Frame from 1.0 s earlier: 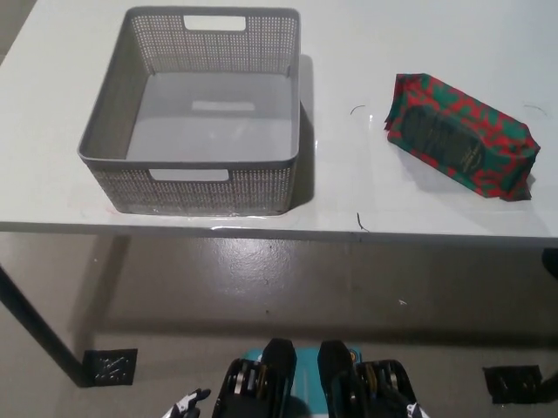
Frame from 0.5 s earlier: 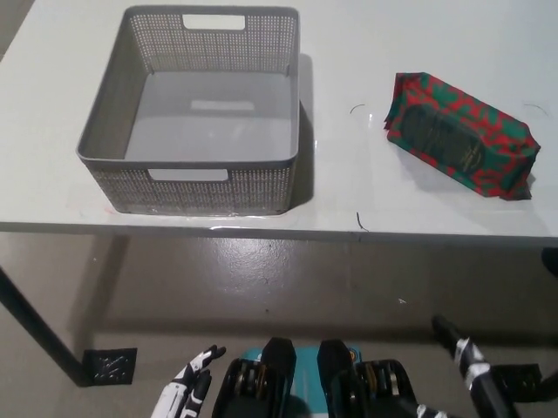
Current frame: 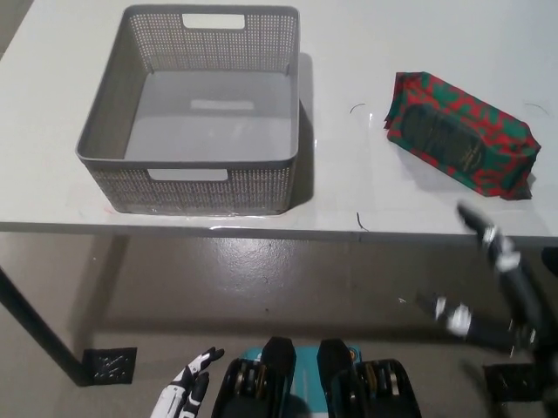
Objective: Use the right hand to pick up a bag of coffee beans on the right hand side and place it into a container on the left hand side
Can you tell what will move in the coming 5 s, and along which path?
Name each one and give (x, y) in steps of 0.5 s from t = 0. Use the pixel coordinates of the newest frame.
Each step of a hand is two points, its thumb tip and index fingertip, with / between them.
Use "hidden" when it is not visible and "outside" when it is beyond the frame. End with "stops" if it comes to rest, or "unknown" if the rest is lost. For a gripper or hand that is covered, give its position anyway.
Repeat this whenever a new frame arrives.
red and green coffee bean bag: (461, 136) (461, 136) (461, 136) (462, 136) (462, 138) (462, 139) (463, 132) (432, 70) (371, 10) (246, 7) (200, 40)
left robot hand: (206, 374)/(222, 351) (193, 388)/(210, 364) (191, 393)/(208, 370) (187, 398)/(204, 374) (185, 401)/(203, 377) (183, 405)/(201, 382) (181, 402)/(199, 380) (182, 405)/(200, 382) (190, 396)/(207, 374) (200, 397)/(217, 375) (207, 401)/(224, 380)
right robot hand: (418, 298)/(459, 206) (429, 119)/(474, 25) (425, 117)/(459, 51) (419, 131)/(450, 76) (416, 152)/(446, 103) (430, 144)/(449, 99) (433, 137)/(453, 89) (409, 77)/(433, 24) (340, 0)/(371, 0) (216, 3)/(249, 0) (169, 20)/(202, 0)

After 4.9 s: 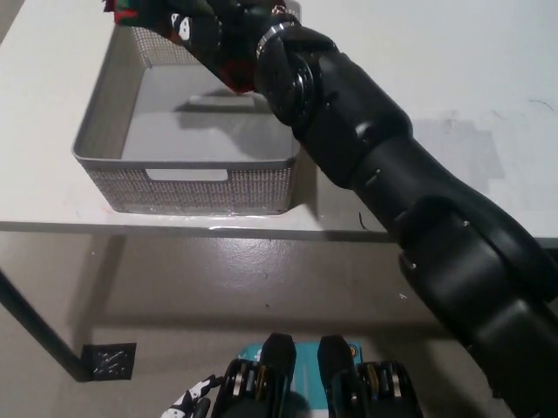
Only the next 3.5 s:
red and green coffee bean bag: (202, 26) (192, 94) (187, 121) stops
left robot hand: (207, 400)/(223, 379) (210, 404)/(225, 384) (210, 411)/(223, 389) (209, 414)/(221, 393) (207, 412)/(221, 394) (198, 387)/(213, 367) (197, 369)/(214, 349) (202, 339)/(219, 317)
right robot hand: (166, 17)/(199, 0) (182, 32)/(216, 0) (229, 69)/(262, 0) (299, 135)/(330, 37) (383, 286)/(439, 201) (394, 366)/(453, 316) (408, 378)/(455, 332) (413, 365)/(458, 317)

